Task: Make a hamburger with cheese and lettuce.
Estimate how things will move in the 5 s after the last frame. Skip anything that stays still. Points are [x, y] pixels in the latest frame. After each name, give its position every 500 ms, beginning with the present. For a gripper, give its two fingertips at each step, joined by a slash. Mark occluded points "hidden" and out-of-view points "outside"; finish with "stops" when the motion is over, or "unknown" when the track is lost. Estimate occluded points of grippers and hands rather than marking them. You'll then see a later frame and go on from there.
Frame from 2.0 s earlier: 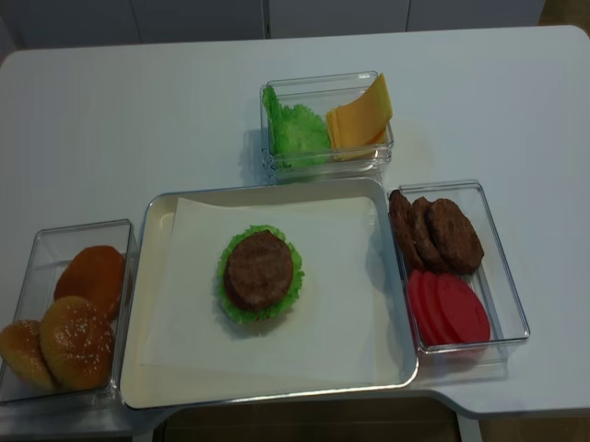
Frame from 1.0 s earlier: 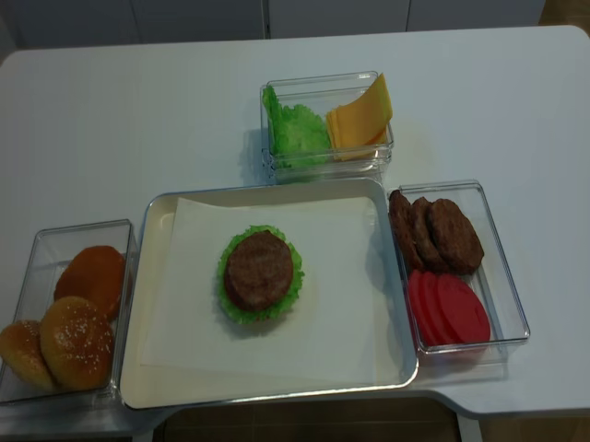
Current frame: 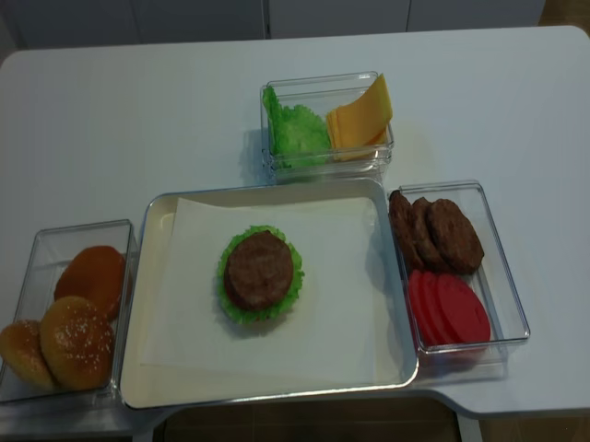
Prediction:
black robot gripper: outside outside [462, 146]/[466, 143] [410, 86]/[415, 81] [383, 77]/[389, 70] [380, 86]/[386, 76] [377, 93]/[383, 81] stops

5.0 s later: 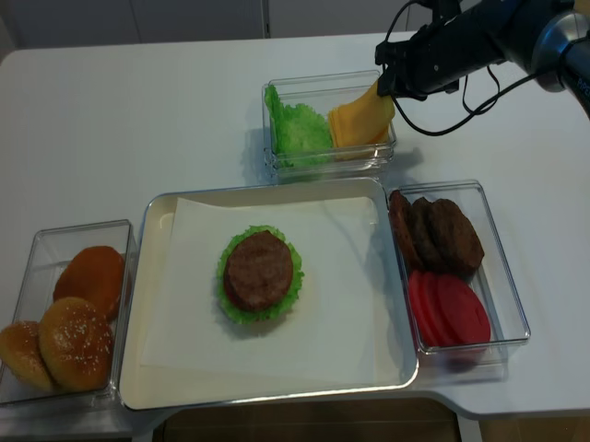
yellow cheese slice: [367, 116] [367, 116] [366, 116] [366, 116] [366, 116] [366, 116] [367, 115] [371, 109] [380, 82] [390, 54] [374, 60]
black robot gripper: [378, 96]/[383, 85] [378, 97]/[384, 86] [379, 97]/[384, 88] [379, 98]/[384, 89] [379, 98]/[384, 91] [381, 96]/[384, 92] [382, 96]/[385, 92] [383, 88]/[386, 84] [387, 56]/[390, 52] [392, 22]/[394, 19] [375, 31]/[377, 27]

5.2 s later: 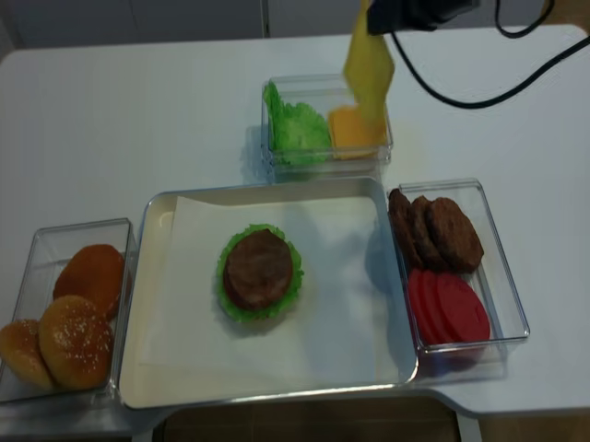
yellow cheese slice: [369, 63] [289, 153] [264, 202] [252, 246] [242, 281] [244, 281] [251, 272] [254, 265] [254, 275] [255, 272] [256, 269]
black robot gripper: [369, 34]/[372, 30] [285, 120]/[289, 117] [252, 179]/[255, 175] [236, 223]/[240, 219] [224, 257]/[227, 253] [225, 257]/[228, 254] [231, 252]/[235, 248] [235, 249]/[239, 245] [237, 259]/[241, 255] [240, 261]/[244, 257] [243, 263]/[247, 260]

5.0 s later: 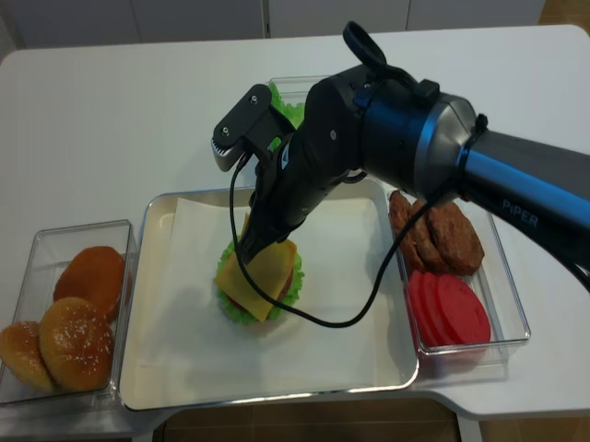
black robot gripper: [243, 263]/[247, 260] [247, 262]/[267, 253] [292, 208]/[318, 208] [386, 150]/[418, 155] [502, 150]/[544, 148] [533, 199]/[572, 201] outside outside outside outside outside

